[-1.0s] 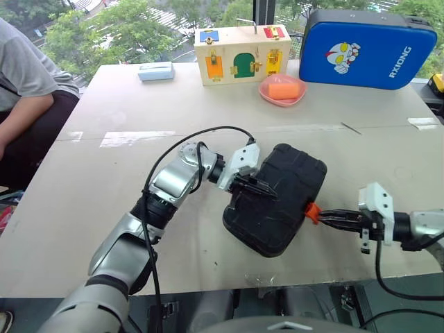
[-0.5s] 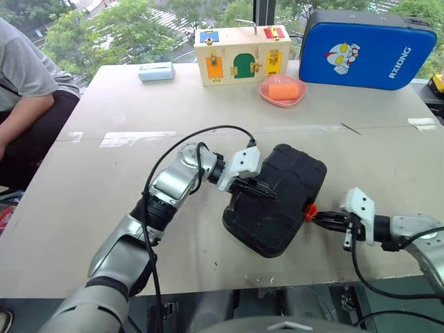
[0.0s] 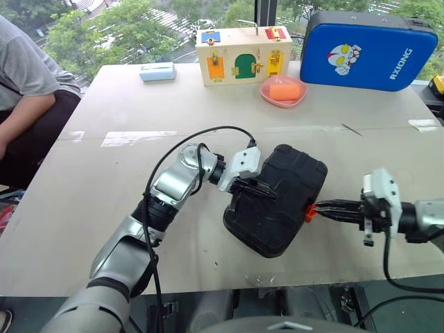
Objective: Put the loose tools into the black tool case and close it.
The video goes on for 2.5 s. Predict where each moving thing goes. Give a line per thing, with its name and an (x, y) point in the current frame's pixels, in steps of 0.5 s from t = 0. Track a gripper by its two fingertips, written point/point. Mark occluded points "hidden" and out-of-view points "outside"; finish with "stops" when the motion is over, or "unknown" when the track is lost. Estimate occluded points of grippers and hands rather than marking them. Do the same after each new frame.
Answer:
left gripper: (276, 199)/(277, 196) (276, 198)/(277, 195) (276, 197)/(277, 194) (276, 194)/(278, 190) (277, 190)/(278, 187) (275, 187)/(276, 184)
right gripper: (314, 210)/(314, 205) (310, 216)/(311, 212) (307, 222)/(308, 219) (304, 219)/(306, 214) (303, 216)/(305, 212) (301, 213)/(302, 208)

